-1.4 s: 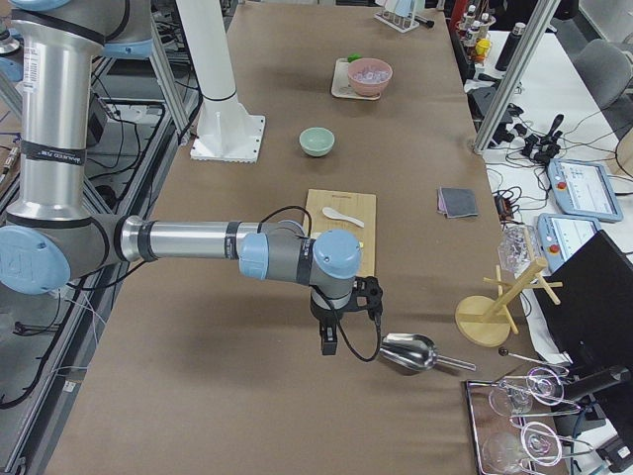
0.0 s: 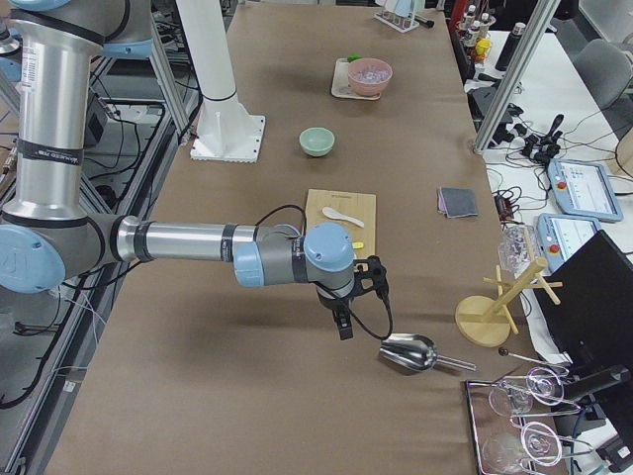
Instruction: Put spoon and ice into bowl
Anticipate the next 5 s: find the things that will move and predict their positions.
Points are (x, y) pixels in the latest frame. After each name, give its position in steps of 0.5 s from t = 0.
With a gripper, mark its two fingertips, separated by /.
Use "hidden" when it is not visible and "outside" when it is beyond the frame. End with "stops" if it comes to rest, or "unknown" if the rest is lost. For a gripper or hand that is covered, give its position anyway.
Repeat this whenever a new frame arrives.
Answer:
robot's left gripper: outside outside outside (379, 5)/(371, 13) (376, 39)/(368, 44) (373, 60)/(366, 67) (371, 67)/(364, 74) (372, 71)/(366, 77) (373, 74)/(367, 80) (372, 78)/(368, 82) (371, 79)/(369, 81)
robot's right gripper: (337, 296)/(346, 330) (352, 275)/(370, 305) (357, 262)/(376, 290) (362, 227)/(375, 255) (362, 205)/(370, 230) (362, 199)/(369, 222) stops

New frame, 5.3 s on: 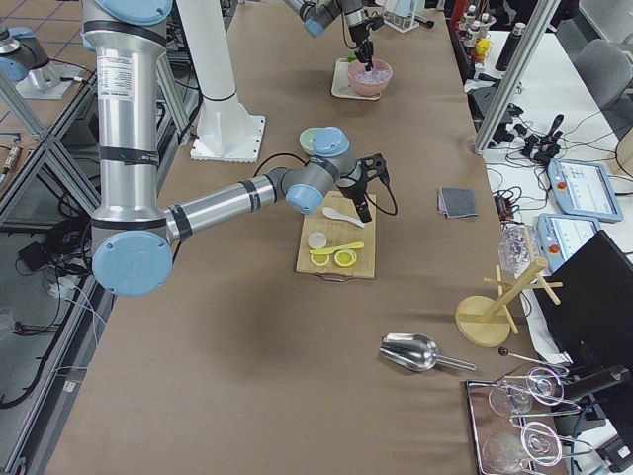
clear ice cube: (370, 69) (352, 88) (339, 101) hidden hidden hidden hidden hidden hidden (316, 147) hidden
robot's left gripper: (370, 74)/(368, 76) (361, 78)/(359, 79) (333, 113)/(331, 113) (319, 136)/(317, 136) (319, 136)/(314, 137) (322, 122)/(316, 122) (347, 84)/(346, 89) (374, 29)/(368, 38) outside/(371, 7) outside/(366, 5) outside/(364, 6)
robot's right gripper: (362, 197)/(369, 220) (363, 198)/(370, 221) (364, 198)/(371, 221) (364, 197)/(371, 220) (364, 196)/(372, 219) (364, 200)/(371, 223) (363, 204)/(367, 227) (358, 208)/(358, 230) (352, 210)/(348, 231) (349, 215)/(345, 234) (351, 215)/(348, 224)

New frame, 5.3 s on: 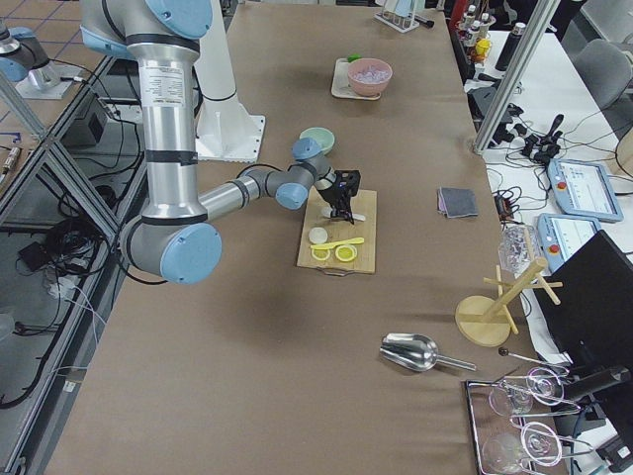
white spoon: (342, 214) (344, 199) (332, 171) (322, 145) stops
robot's left gripper: outside/(364, 6) outside/(364, 6) outside/(364, 6) outside/(364, 6) outside/(364, 6) outside/(364, 6) outside/(364, 6) (366, 1)/(358, 9) (355, 1)/(353, 10) outside/(351, 7) outside/(350, 7)
robot's right gripper: (350, 216)/(349, 220) (352, 201)/(352, 204) (344, 172)/(343, 175) (327, 146)/(325, 149) (322, 136)/(320, 139) (328, 132)/(322, 141) (334, 127)/(325, 143) (344, 130)/(336, 146) (355, 133)/(349, 148) (375, 172)/(378, 190) (376, 245)/(389, 269)

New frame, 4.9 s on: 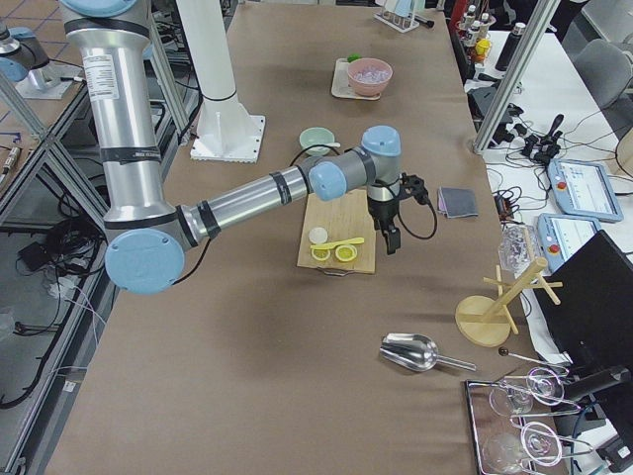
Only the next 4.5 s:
robot's right gripper: (378, 229)/(390, 251) (345, 292)/(355, 322) (329, 307)/(335, 340) (323, 291)/(327, 323) (322, 289)/(326, 321) stops

